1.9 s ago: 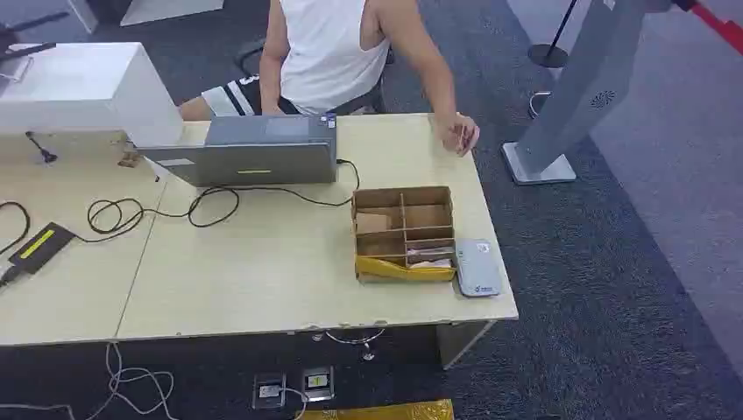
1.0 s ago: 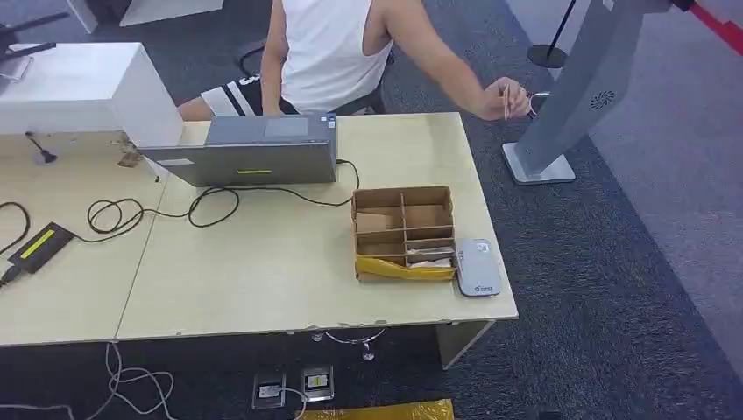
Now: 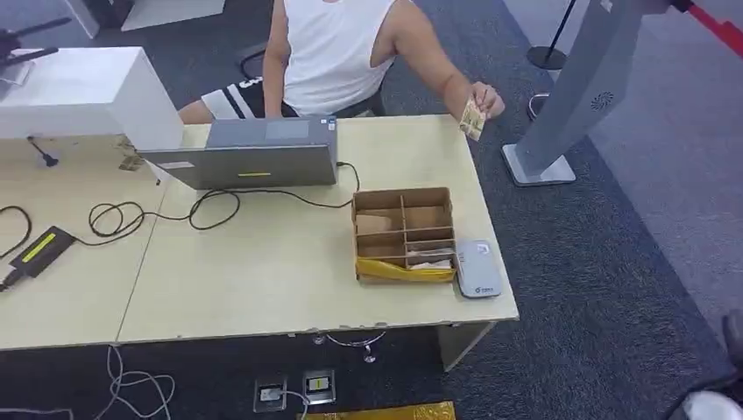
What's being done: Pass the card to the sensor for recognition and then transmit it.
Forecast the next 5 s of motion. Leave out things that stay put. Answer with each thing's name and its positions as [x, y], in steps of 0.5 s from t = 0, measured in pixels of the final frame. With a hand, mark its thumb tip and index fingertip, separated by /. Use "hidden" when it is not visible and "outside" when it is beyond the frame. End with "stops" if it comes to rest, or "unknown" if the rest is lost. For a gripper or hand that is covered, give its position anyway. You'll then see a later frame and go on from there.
yellow patterned card: [472, 119] [483, 129] [480, 132] [474, 149] [460, 168] [458, 172] [463, 171] [461, 173] [466, 178] [497, 202] [523, 223]
human hand: [470, 106] [477, 115] [473, 118] [460, 133] [438, 154] [433, 161] [438, 161] [416, 159] [375, 157] [371, 160] [373, 163]
five-fingered robot hand: [729, 318]/[741, 313] [662, 264]/[739, 249] [600, 229]/[667, 175] [531, 210]/[569, 116] [473, 188]/[500, 97] [455, 176]/[474, 99] [461, 170]/[468, 123] [470, 169]/[461, 158] [474, 176]/[464, 167] [507, 202]/[498, 192] [532, 223]/[524, 213]

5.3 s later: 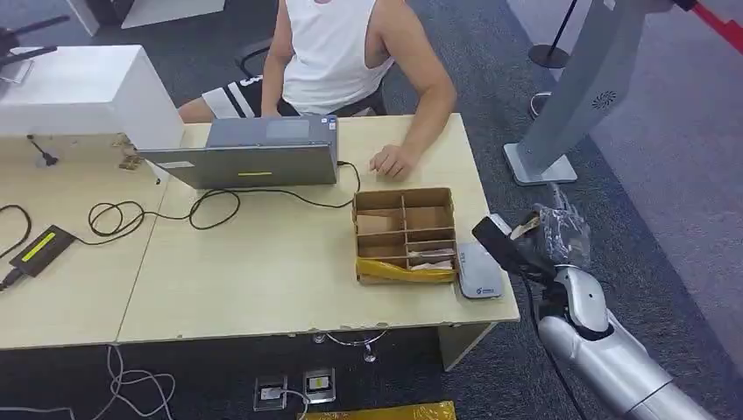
yellow patterned card: [525, 227] [501, 249] [490, 259] [488, 259] [489, 259] [511, 220] [510, 177] [484, 148] [461, 128] [442, 124] [394, 161]
human hand: [373, 164] [373, 164] [373, 164] [373, 164] [373, 164] [373, 164] [397, 154] [438, 137] [456, 126] [441, 121] [405, 157]
five-fingered robot hand: [534, 227]/[526, 218] [508, 250]/[503, 243] [499, 260]/[493, 254] [497, 260]/[490, 254] [498, 260]/[492, 255] [521, 221]/[511, 214] [518, 178]/[506, 169] [491, 149]/[482, 140] [469, 135]/[463, 118] [454, 143]/[454, 109] [450, 153]/[466, 80]

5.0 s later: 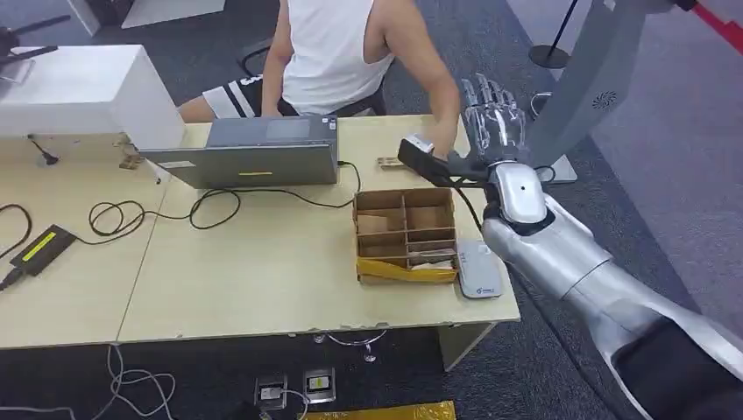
human hand: [405, 157] [403, 162] [401, 167] stops
five-fingered robot hand: [450, 153]/[466, 80] [429, 195]/[438, 128] [408, 237]/[411, 175] [396, 280]/[394, 221] [414, 319]/[412, 250] [414, 312]/[412, 245] [411, 292]/[410, 227] [413, 289]/[413, 224] [414, 286]/[415, 222] stops

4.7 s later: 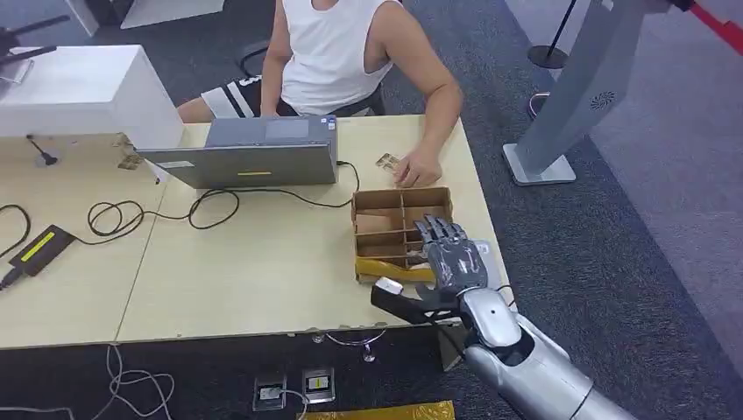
five-fingered robot hand: [416, 287]/[416, 222] [420, 288]/[421, 225] [425, 289]/[427, 227] [428, 289]/[431, 229] [424, 275]/[431, 211] [426, 270]/[432, 208] [425, 274]/[431, 209] [427, 278]/[433, 215] [429, 278]/[432, 225] [432, 267]/[423, 250] [431, 267]/[421, 259]

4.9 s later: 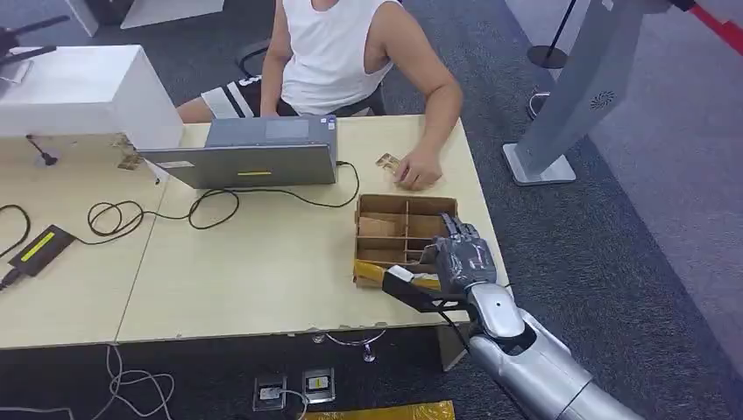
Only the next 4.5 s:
brownish glossy card: [431, 261] [431, 261] [431, 261] [432, 259] [448, 174] [456, 152] [464, 131] [465, 119] [439, 144] [413, 170]
human hand: [397, 173] [397, 173] [397, 173] [397, 173] [397, 172] [422, 151] [448, 131] [464, 119] [442, 139] [421, 158]
five-fingered robot hand: [431, 267]/[421, 259] [431, 267]/[421, 259] [431, 267]/[421, 259] [433, 265]/[423, 256] [456, 173]/[449, 164] [465, 154]/[458, 142] [473, 136]/[466, 120] [480, 123]/[474, 101] [482, 137]/[482, 95] [484, 150]/[491, 88]

